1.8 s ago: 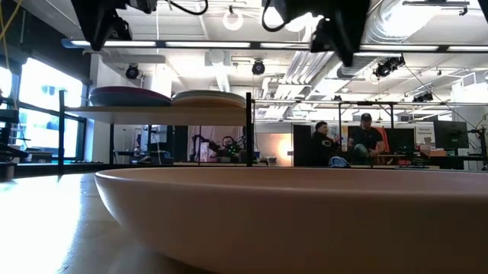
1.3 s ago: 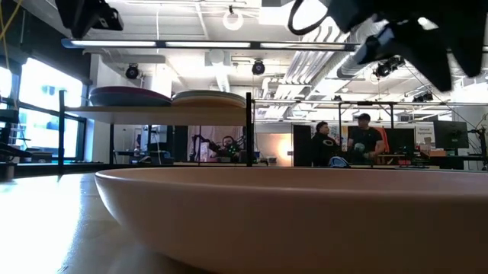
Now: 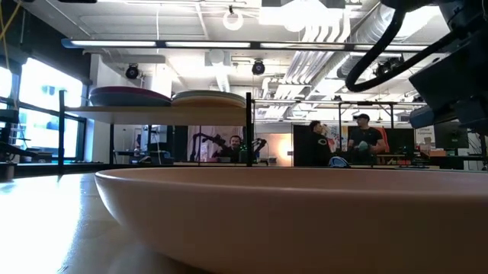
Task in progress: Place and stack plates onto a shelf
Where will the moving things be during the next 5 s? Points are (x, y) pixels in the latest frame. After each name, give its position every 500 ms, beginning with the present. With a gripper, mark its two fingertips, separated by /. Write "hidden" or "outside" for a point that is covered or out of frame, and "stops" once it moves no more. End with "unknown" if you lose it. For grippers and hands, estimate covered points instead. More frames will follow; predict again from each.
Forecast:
dark green plate: hidden hidden (483, 92) (452, 89) (384, 85) (329, 78) (291, 67) (272, 53) (267, 48) (264, 47) (262, 46)
robot's left gripper: outside (55, 10)/outside (72, 18)/(62, 9) (93, 27)/(86, 21) (128, 44)/(126, 41) (138, 56)/(137, 52) (192, 51)/(195, 46) (220, 31)/(224, 25) (219, 36)/(224, 31) (225, 45)/(229, 40) (229, 47)/(231, 45)
robot's right gripper: outside outside outside outside (409, 66)/(409, 66) (356, 69)/(356, 69) (328, 69)/(328, 69) (308, 53)/(308, 53) (303, 49)/(303, 49) (300, 47)/(300, 47) (298, 45)/(298, 45)

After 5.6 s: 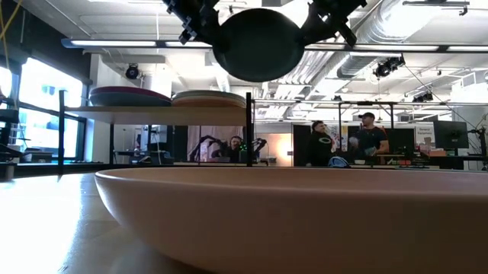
dark green plate: (258, 45) (218, 48) (178, 52) (149, 59) (140, 67) (136, 77) (136, 82) (137, 81) (133, 81) (133, 81) (132, 86)
robot's left gripper: (227, 48)/(228, 48) (192, 45)/(193, 45) (147, 38)/(148, 37) (119, 55)/(121, 54) (108, 63)/(110, 62) (105, 69)/(106, 68) (106, 75)/(108, 75) (108, 74)/(113, 72) (101, 74)/(109, 72) (102, 73)/(113, 70) (107, 68)/(120, 64)
robot's right gripper: (295, 43)/(298, 46) (286, 26)/(292, 33) (289, 30)/(295, 36) (289, 31)/(296, 36) (289, 31)/(296, 36) (290, 32)/(296, 37) (291, 36)/(297, 41) (292, 37)/(298, 42) (292, 39)/(299, 43) (294, 43)/(300, 47) (295, 44)/(300, 48)

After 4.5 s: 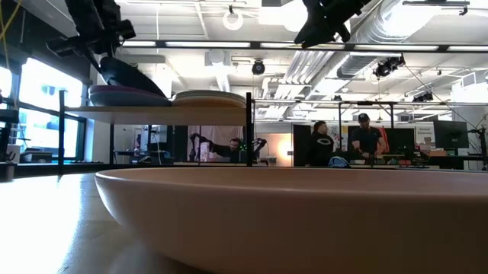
dark green plate: (133, 81) (132, 86) (130, 92) stops
robot's left gripper: (102, 73)/(113, 70) (107, 68)/(120, 64) (100, 65)/(114, 61) (105, 61)/(116, 55) (115, 53)/(122, 44) (110, 40)/(114, 28) (102, 32)/(104, 19) (99, 29)/(99, 16) (115, 13)/outside (127, 36)/(129, 20) (169, 72)/(179, 55)
robot's right gripper: (294, 43)/(300, 47) (295, 44)/(300, 48) (295, 45)/(301, 48) (290, 40)/(295, 46) (290, 40)/(296, 49) (276, 45)/(284, 58) (281, 81)/(292, 95) (313, 103)/(322, 117) (347, 113)/(354, 125) (399, 130)/(400, 136) (434, 101)/(427, 107)

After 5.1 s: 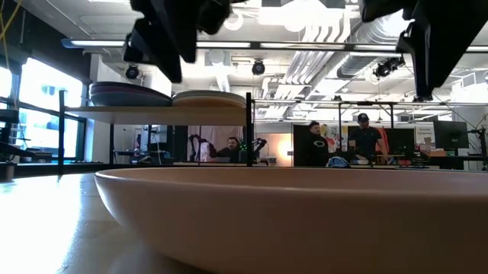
pale pink plate: (309, 219) (309, 219) (309, 219) (309, 219) (310, 219) (303, 205) (239, 61) (209, 52) (179, 47) (157, 64) (135, 80)
robot's left gripper: (177, 81)/(188, 65) (192, 134)/(206, 122) (202, 172)/(219, 162) (210, 185)/(228, 175) (217, 199)/(229, 193) (221, 170)/(221, 170) (193, 94)/(194, 94) (164, 52)/(164, 52) (144, 52)/(144, 52) (114, 65)/(114, 65) (97, 69)/(98, 69)
robot's right gripper: (432, 90)/(424, 98) (426, 83)/(419, 89) (427, 83)/(419, 89) (427, 83)/(419, 89) (425, 84)/(418, 89) (425, 84)/(418, 89) (422, 86)/(416, 90) (425, 89)/(416, 91) (397, 88)/(392, 91) (374, 88)/(373, 92) (370, 87)/(370, 91)

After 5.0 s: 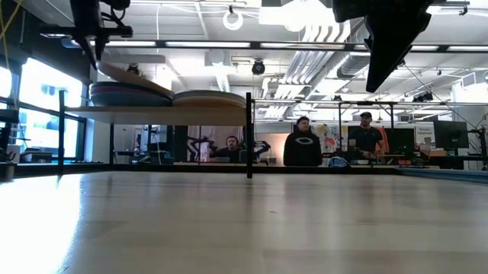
pale pink plate: (135, 80) (134, 83) (133, 87) stops
robot's left gripper: (97, 69)/(98, 69) (99, 76)/(100, 76) (99, 79)/(105, 79) (87, 78)/(94, 78) (84, 79)/(92, 79) (112, 61)/(118, 59) (130, 58)/(133, 54) (134, 48)/(134, 42) (131, 73)/(130, 68) (132, 87)/(131, 83) (132, 90)/(130, 86)
robot's right gripper: (370, 87)/(370, 91) (370, 87)/(370, 91) (370, 87)/(370, 91) (370, 87)/(370, 91) (370, 87)/(370, 91) (342, 80)/(342, 84) (310, 56)/(315, 60) (341, 72)/(346, 78) (361, 96)/(365, 102) (367, 120)/(369, 125) (373, 130)/(372, 135)

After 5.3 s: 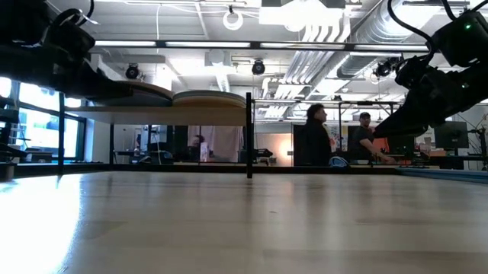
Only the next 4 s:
robot's left gripper: (133, 93)/(130, 92) (133, 94)/(130, 92) (131, 73)/(128, 70) (121, 60)/(115, 56) stops
robot's right gripper: (375, 131)/(373, 135) (375, 131)/(373, 135) (373, 104)/(371, 111) (385, 69)/(378, 79) stops

